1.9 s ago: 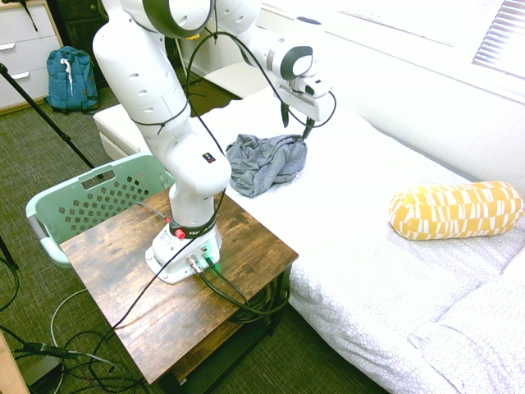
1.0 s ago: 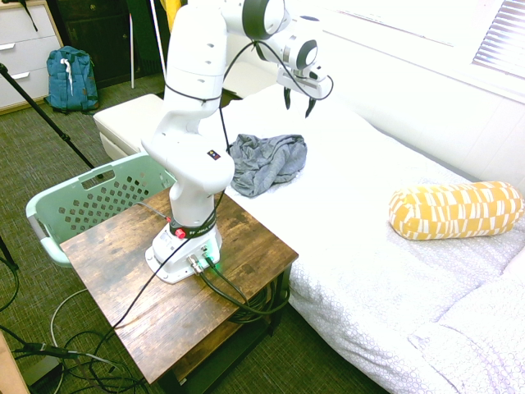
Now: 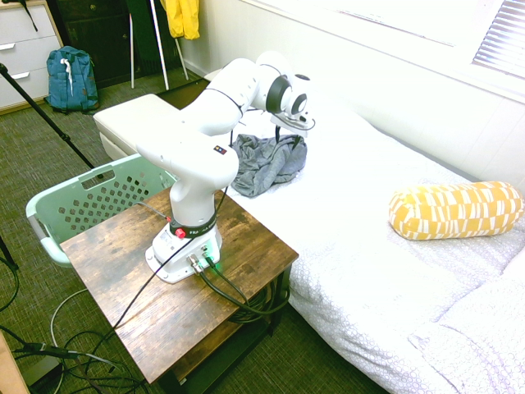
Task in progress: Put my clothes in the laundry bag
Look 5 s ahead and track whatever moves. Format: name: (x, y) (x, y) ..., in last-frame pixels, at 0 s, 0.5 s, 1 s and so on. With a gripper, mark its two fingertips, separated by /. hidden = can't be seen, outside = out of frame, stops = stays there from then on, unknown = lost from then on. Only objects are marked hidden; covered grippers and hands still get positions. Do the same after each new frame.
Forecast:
grey garment: (264, 163) (265, 163) (265, 163) (265, 163) (265, 163) (265, 163) (274, 148) (269, 130) (246, 121) (211, 132) (174, 154)
robot gripper: (277, 143)/(294, 149) (271, 151)/(288, 157) (268, 155)/(284, 162) (270, 156)/(283, 162) (274, 158)/(281, 161) (277, 155)/(282, 157) (284, 123)/(288, 125) (270, 93)/(274, 94) (233, 78)/(237, 79) (176, 93)/(180, 92) (128, 129)/(132, 127)

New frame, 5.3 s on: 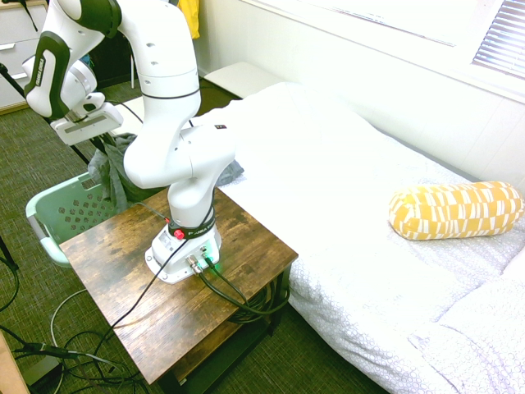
grey garment: (153, 168) (158, 181) (181, 187) (195, 188) (195, 188) (195, 188) (196, 188) (197, 188) (197, 187) (197, 187) (194, 184)
robot gripper: (108, 154)/(112, 152) (117, 162)/(130, 157) (125, 156)/(145, 149) (158, 150)/(181, 146) (192, 153)/(214, 153) (204, 162)/(225, 163) (202, 169)/(222, 170) (200, 176)/(219, 177) (201, 178)/(215, 179) (204, 177)/(212, 178) (194, 167)/(199, 167)

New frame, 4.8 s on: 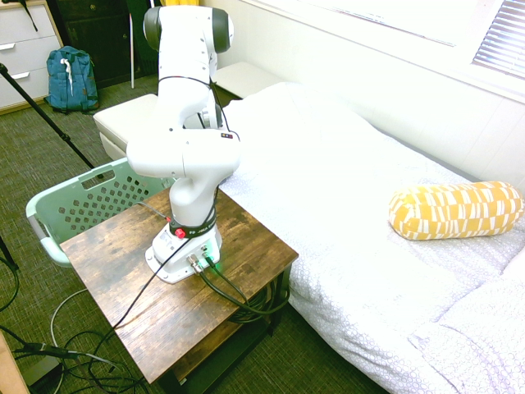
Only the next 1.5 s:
grey garment: (194, 184) hidden (161, 193) hidden
robot gripper: (204, 172)/(208, 172) (180, 162)/(184, 161) (163, 176)/(167, 174) (153, 182)/(173, 176)

